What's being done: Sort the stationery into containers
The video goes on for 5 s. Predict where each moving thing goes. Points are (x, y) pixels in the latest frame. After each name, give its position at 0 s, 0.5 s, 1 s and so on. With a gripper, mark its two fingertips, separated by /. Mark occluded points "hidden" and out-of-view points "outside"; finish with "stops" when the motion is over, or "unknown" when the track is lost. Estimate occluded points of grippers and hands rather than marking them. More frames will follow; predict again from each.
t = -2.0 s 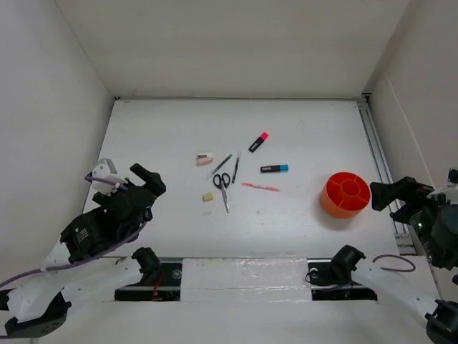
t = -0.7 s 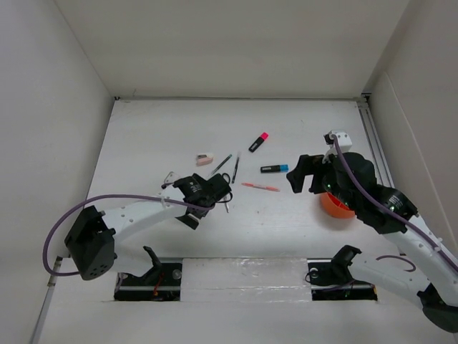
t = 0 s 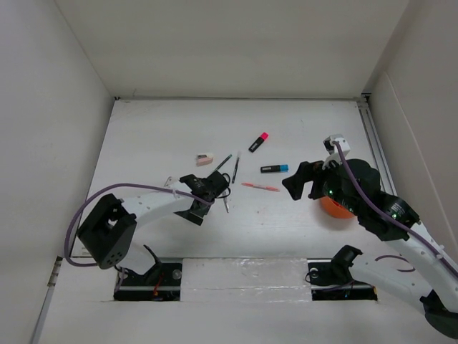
robot's left gripper: (199, 216)/(207, 199) (203, 217)/(210, 204) (203, 219)/(209, 208) (203, 221)/(209, 211) (204, 220)/(207, 214) (206, 217)/(207, 216) (196, 192)/(197, 191) (164, 182)/(165, 181) stops
robot's right gripper: (283, 180)/(306, 174) (281, 180)/(304, 174) (283, 181)/(305, 174) (284, 181)/(306, 174) (284, 183)/(305, 175) (281, 183)/(303, 175) (259, 186)/(280, 180) (256, 193)/(272, 184) (252, 191)/(265, 180) (256, 190)/(265, 182) (260, 185)/(260, 185)

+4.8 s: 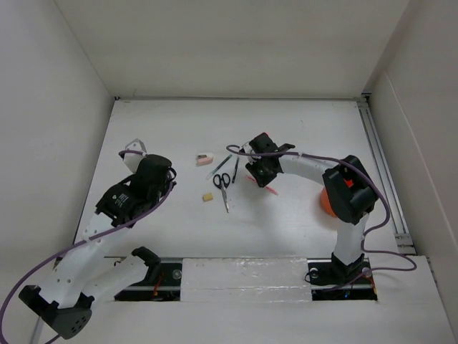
orange pen: (262, 185) (258, 188) (234, 198) (219, 197) (215, 196) stops
robot's left gripper: (166, 179)/(167, 179) (167, 178)/(168, 177) (194, 153)/(195, 153) (199, 153)/(201, 153) (206, 157)/(207, 157) (207, 158)/(207, 158) (208, 160)/(209, 160) (208, 162)/(209, 162) (208, 164)/(209, 164) (207, 167)/(208, 167) (208, 169)/(209, 169)
robot's right gripper: (258, 186)/(262, 184) (261, 188)/(261, 188) (234, 197)/(234, 197) (217, 200)/(217, 200) (212, 197)/(212, 197) (212, 196)/(212, 196) stops

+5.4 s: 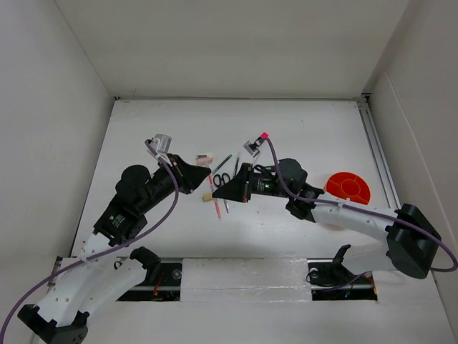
orange pen: (215, 194) (216, 195) (217, 193) (216, 191) (213, 187) (215, 186) (214, 188) (213, 189) (210, 190) (208, 188) (205, 186)
robot's right gripper: (213, 192)/(213, 192) (215, 192)/(215, 192) (217, 189)/(217, 189) (214, 188)/(214, 188) (211, 184)/(211, 184) (214, 183)/(214, 183) (215, 184)/(215, 184) (211, 186)/(211, 186) (209, 186)/(209, 186) (207, 186)/(207, 186) (204, 185)/(204, 185)

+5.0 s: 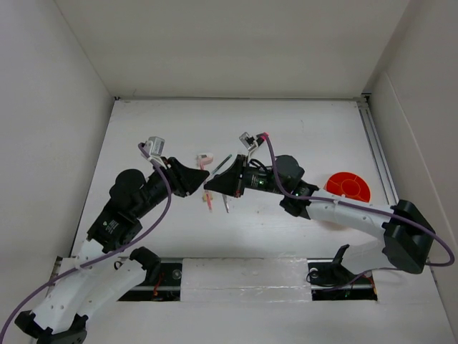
orange pen: (205, 186) (203, 184) (223, 166) (291, 162) (354, 167) (359, 174) hidden hidden hidden hidden hidden
robot's left gripper: (203, 170)/(208, 171) (189, 160)/(208, 163) (165, 169)/(188, 165) (157, 173)/(184, 165) (157, 172)/(184, 167) (159, 174)/(186, 169) (160, 174)/(187, 170) (160, 174)/(186, 170) stops
robot's right gripper: (204, 185)/(204, 185) (202, 183)/(202, 183) (222, 166)/(222, 166) (314, 144)/(314, 144) (355, 168)/(355, 168) (367, 175)/(367, 175) (367, 178)/(367, 178) (363, 181)/(363, 181) (359, 181)/(360, 182) (354, 178)/(359, 184) (330, 161)/(350, 179)

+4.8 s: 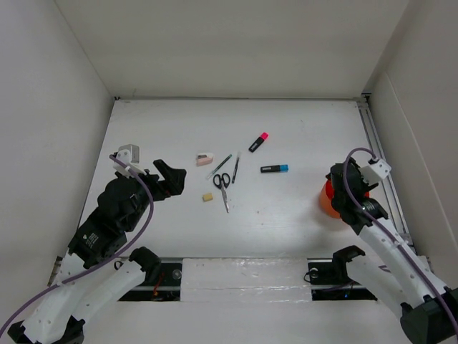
black pen with clear cap: (236, 168) (236, 168) (236, 168) (236, 168) (236, 168) (238, 168) (246, 167) (254, 166) (280, 160) (349, 158) (373, 168)
robot's left gripper: (158, 174)/(185, 170) (159, 174)/(186, 166) (154, 176)/(180, 167) (154, 176)/(181, 167) (154, 176)/(181, 167) (153, 176)/(180, 167) (152, 176)/(179, 167) (150, 176)/(176, 167) (150, 177)/(176, 167) (153, 176)/(179, 168) (155, 176)/(181, 169)
robot's right gripper: (338, 169)/(352, 183) (306, 158)/(329, 171) (239, 146)/(262, 148) (228, 155)/(245, 156) (231, 155)/(246, 156) (235, 159)/(246, 160) (242, 160)/(244, 160) (247, 167)/(247, 167) (278, 146)/(279, 146) (362, 147)/(362, 147) (383, 163)/(383, 163)

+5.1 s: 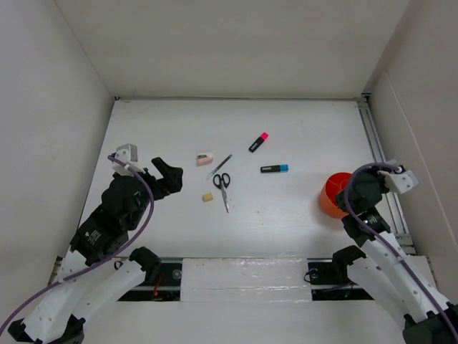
black pen with clear cap: (375, 169) hidden hidden hidden hidden hidden hidden hidden hidden (352, 192) (352, 192)
robot's left gripper: (155, 176)/(181, 169) (154, 175)/(181, 169) (154, 176)/(180, 169) (154, 176)/(180, 169) (153, 176)/(180, 169) (153, 176)/(180, 169) (154, 176)/(180, 169) (144, 179)/(170, 167) (140, 181)/(165, 168) stops
robot's right gripper: (383, 163)/(383, 164) (380, 169)/(381, 169) (380, 171)/(380, 171) (375, 171)/(375, 171) (368, 181)/(368, 181) (363, 174)/(369, 185) (346, 154)/(360, 178) (289, 95)/(315, 107) (223, 137)/(246, 142) (220, 146)/(237, 157) (222, 146)/(236, 158)

